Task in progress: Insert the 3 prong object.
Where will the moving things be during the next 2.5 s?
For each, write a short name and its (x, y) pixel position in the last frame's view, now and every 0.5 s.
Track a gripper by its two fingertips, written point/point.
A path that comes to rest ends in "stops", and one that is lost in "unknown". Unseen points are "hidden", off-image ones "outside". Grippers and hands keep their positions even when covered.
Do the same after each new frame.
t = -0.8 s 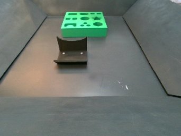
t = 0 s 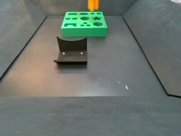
orange three-prong peg: (93, 0) (88, 6) (86, 12) (86, 12) (84, 16) (83, 18)
robot gripper: outside (80, 4)/(95, 4) (79, 10)/(94, 10) (79, 10)/(94, 12) (79, 13)/(92, 16) (78, 16)/(90, 20)

